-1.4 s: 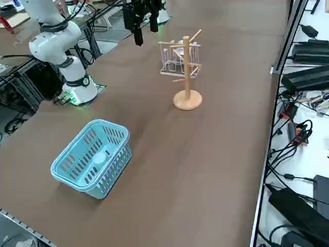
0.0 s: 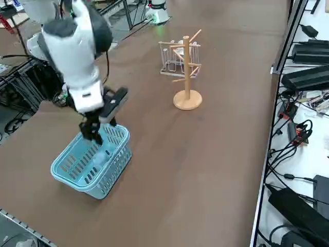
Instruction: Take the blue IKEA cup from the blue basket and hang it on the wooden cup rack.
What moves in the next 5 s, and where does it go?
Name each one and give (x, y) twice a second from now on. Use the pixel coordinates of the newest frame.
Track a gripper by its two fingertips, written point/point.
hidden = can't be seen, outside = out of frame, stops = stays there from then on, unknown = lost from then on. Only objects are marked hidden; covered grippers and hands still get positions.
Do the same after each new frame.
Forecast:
light blue cup: (101, 160) (101, 160) (101, 160) (101, 160) (101, 160) (101, 160) (101, 160) (104, 141) (109, 116) (121, 87) (151, 53)
gripper: (101, 143)/(115, 124) (99, 159)/(110, 142) (99, 168)/(110, 150) (97, 169)/(108, 152) (97, 170)/(107, 152) (95, 169)/(105, 151) (95, 169)/(104, 153) (97, 167)/(106, 152) (92, 143)/(101, 127) (111, 92)/(116, 74) (152, 53)/(149, 34)

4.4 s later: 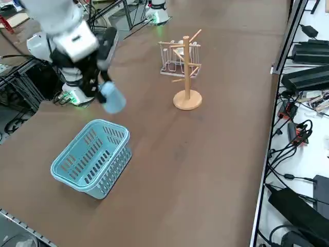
light blue cup: (112, 98) (147, 56) (163, 45) (179, 34) (176, 37) (174, 40) (173, 43) (177, 45) (177, 49) (177, 52) (176, 54)
gripper: (103, 104)/(109, 86) (142, 61)/(141, 43) (171, 42)/(166, 23) (177, 41)/(171, 23) (174, 44)/(169, 26) (169, 47)/(162, 29) (172, 51)/(164, 34) (177, 52)/(168, 36) (180, 53)/(171, 37) (181, 54)/(171, 35) (176, 49)/(170, 29)

